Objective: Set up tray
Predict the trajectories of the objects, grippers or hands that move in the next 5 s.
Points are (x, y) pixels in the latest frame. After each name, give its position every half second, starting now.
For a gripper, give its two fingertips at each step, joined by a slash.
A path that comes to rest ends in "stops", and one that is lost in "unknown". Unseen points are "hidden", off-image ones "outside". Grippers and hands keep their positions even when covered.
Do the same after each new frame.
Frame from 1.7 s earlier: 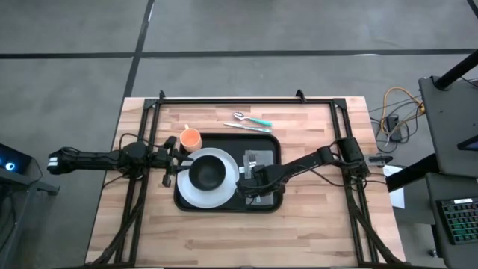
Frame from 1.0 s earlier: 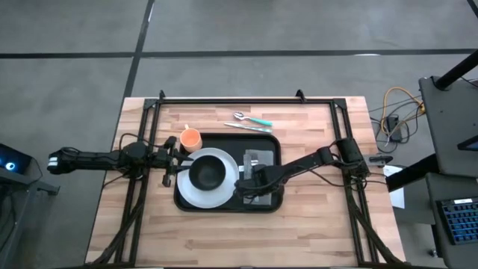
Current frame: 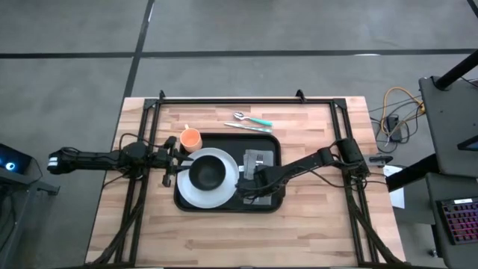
robot's right gripper: (256, 190)/(259, 190) (256, 190)/(260, 190) (255, 186)/(260, 186) (253, 165)/(257, 164) (254, 151)/(259, 149) (253, 130)/(258, 127) (258, 121)/(262, 116) (263, 117)/(267, 112) (263, 122)/(266, 116) (264, 128)/(266, 122) (265, 125)/(266, 123)

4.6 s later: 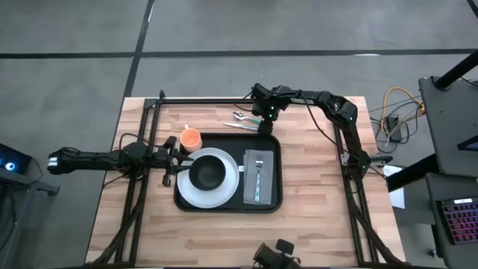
spoon with teal handle: (252, 119) (252, 116) (249, 111) (247, 119) (247, 137) (245, 159) (247, 171) (250, 175) stops
robot's right gripper: (265, 128)/(267, 122) (265, 124)/(265, 123) (262, 119)/(263, 117) (257, 131)/(258, 130) (252, 149)/(254, 148) (248, 173)/(250, 173) (246, 189)/(248, 189) (248, 190)/(250, 191) (248, 191)/(251, 191) (246, 191)/(253, 192) (244, 191)/(253, 192)

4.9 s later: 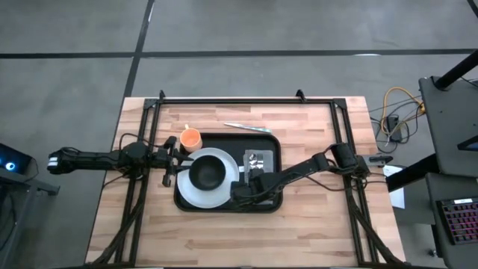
robot's right gripper: (245, 191)/(253, 192) (248, 188)/(256, 188) (247, 171)/(255, 169) (249, 142)/(256, 139) (253, 131)/(259, 126) (249, 129)/(253, 122) (251, 125)/(254, 119) (254, 131)/(257, 125) (256, 132)/(259, 126) (257, 132)/(260, 126) (260, 136)/(263, 131)

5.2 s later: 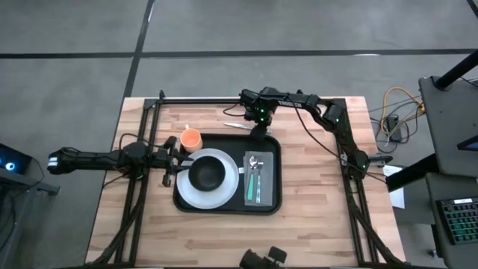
knife with teal handle: (248, 128) (248, 123) (249, 113) (255, 126) (264, 151) (264, 161) (265, 171) (265, 177) stops
robot's right gripper: (261, 134)/(263, 130) (261, 129)/(261, 128) (261, 122)/(262, 121) (262, 136)/(262, 136) (265, 162)/(266, 162) (262, 180)/(263, 180) (263, 188)/(264, 188) (265, 193)/(265, 193) (264, 193)/(266, 193) stops

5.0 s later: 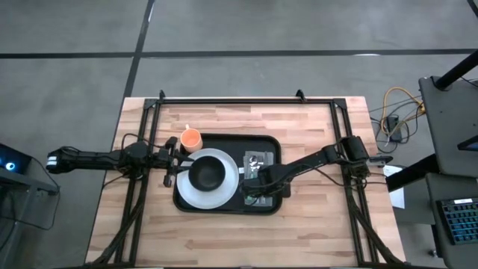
robot's right gripper: (260, 192)/(265, 193) (257, 193)/(260, 193) (257, 166)/(260, 165) (250, 146)/(252, 144) (242, 141)/(243, 139) (255, 134)/(256, 132) (274, 138)/(275, 136) (294, 138)/(295, 135) (300, 138)/(301, 135) (302, 148)/(302, 145) (302, 151)/(302, 147)

